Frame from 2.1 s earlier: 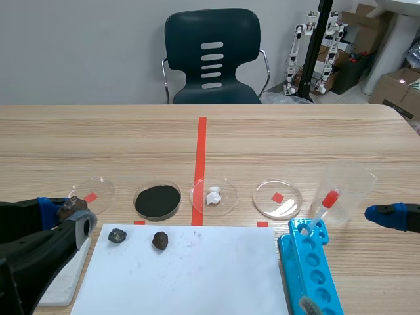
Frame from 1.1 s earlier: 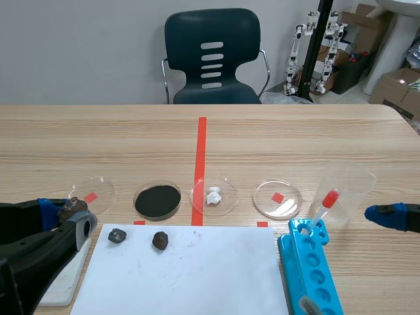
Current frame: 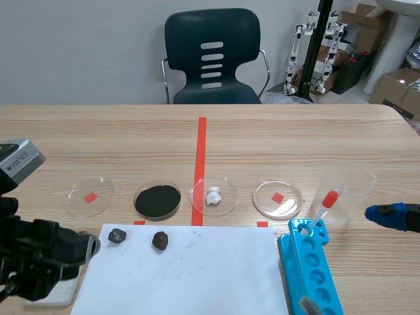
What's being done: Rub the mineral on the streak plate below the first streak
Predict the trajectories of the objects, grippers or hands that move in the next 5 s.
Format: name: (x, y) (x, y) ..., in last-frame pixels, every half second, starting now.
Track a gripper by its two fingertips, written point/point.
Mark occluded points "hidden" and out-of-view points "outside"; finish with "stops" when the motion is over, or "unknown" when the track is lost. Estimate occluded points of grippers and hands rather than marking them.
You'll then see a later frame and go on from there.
robot's left gripper: (80, 244)/(89, 245) (79, 255)/(88, 254) (56, 270)/(66, 269) (49, 276)/(59, 274) (47, 280)/(57, 278) (78, 271)/(87, 269) (61, 276)/(71, 275) (37, 276)/(48, 274) (61, 272)/(70, 271) (29, 274)/(40, 274) (70, 272)/(79, 270)

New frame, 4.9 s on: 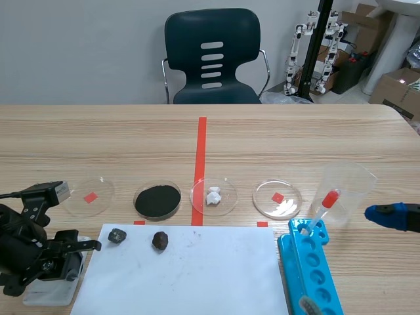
robot's left gripper: (64, 272)/(73, 271) (48, 276)/(58, 275) (28, 279)/(39, 278) (75, 273)/(84, 272) (43, 274)/(53, 273) outside outside (4, 232)/(17, 232) (110, 191)/(119, 195) (125, 170)/(134, 176) (125, 170)/(134, 175)

